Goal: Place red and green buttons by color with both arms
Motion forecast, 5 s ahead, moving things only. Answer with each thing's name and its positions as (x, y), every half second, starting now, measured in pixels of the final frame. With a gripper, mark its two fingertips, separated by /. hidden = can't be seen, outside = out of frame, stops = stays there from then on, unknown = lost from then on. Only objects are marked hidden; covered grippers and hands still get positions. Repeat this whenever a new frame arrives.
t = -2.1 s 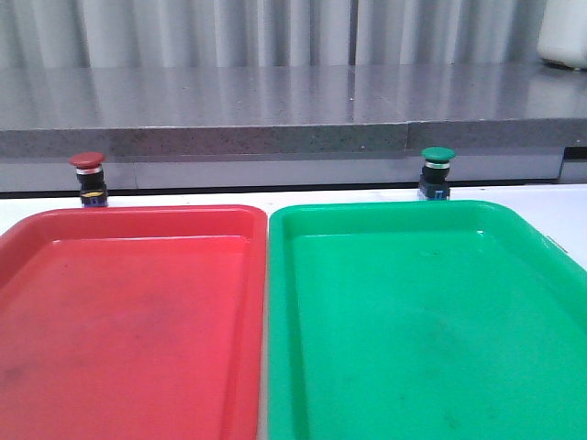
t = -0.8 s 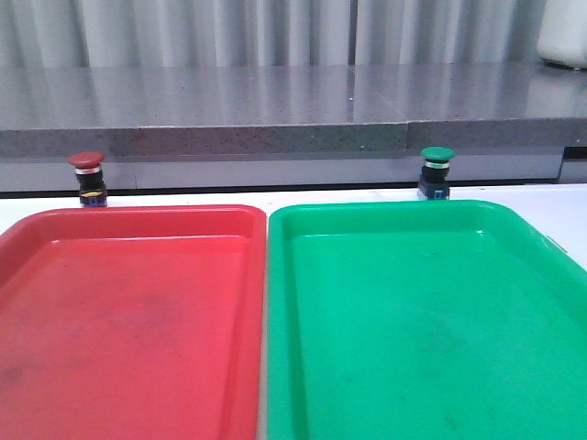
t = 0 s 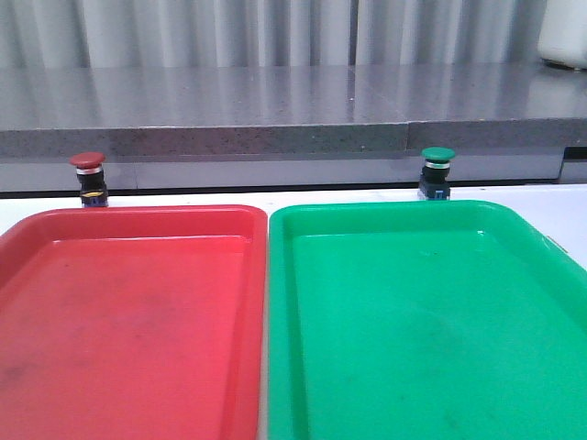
red push button: (91, 181) (91, 181) (91, 181) (91, 181) (91, 181) (91, 181) (93, 181) (77, 176) (61, 234) (74, 270) (78, 276)
robot's left gripper: outside outside outside outside/(21, 18) (48, 115)/(111, 118) (77, 172)/(132, 174) (94, 177)/(121, 178) (78, 109)/(108, 112) (44, 213)/(80, 217) (72, 280)/(108, 282) (69, 286)/(124, 288)

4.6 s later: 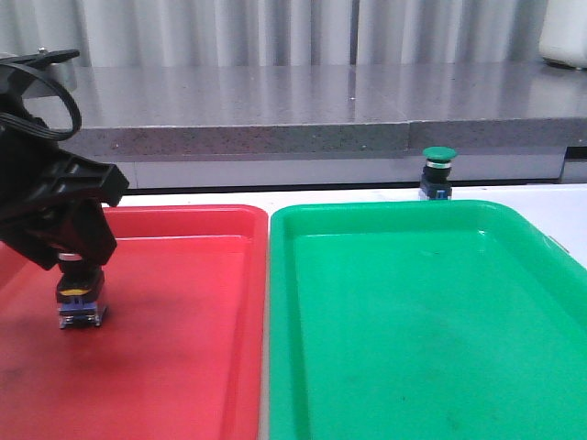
green push button: (437, 176) (437, 176) (437, 176) (437, 176) (437, 176) (437, 176) (437, 176) (437, 176) (437, 184) (439, 220) (440, 255)
robot's left gripper: (75, 281)/(111, 284) (63, 274)/(125, 275) outside outside outside outside outside stops
robot's right gripper: outside outside outside outside outside outside (480, 38)/(543, 46) (413, 127)/(463, 132) (420, 123)/(450, 127) (437, 36)/(474, 42) (409, 186)/(451, 188)

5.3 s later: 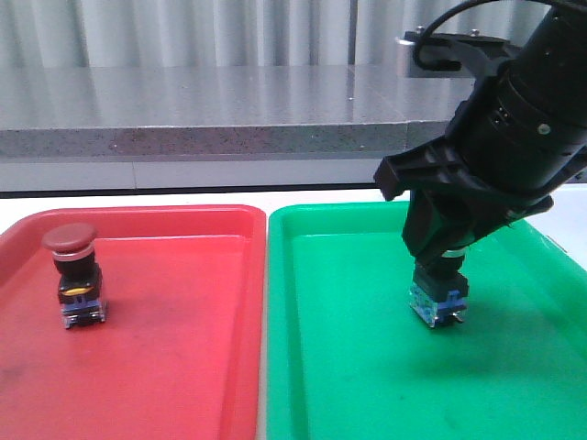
robot's right gripper: (405, 197)/(446, 199) (402, 71)/(465, 86) outside outside outside outside outside outside outside outside outside

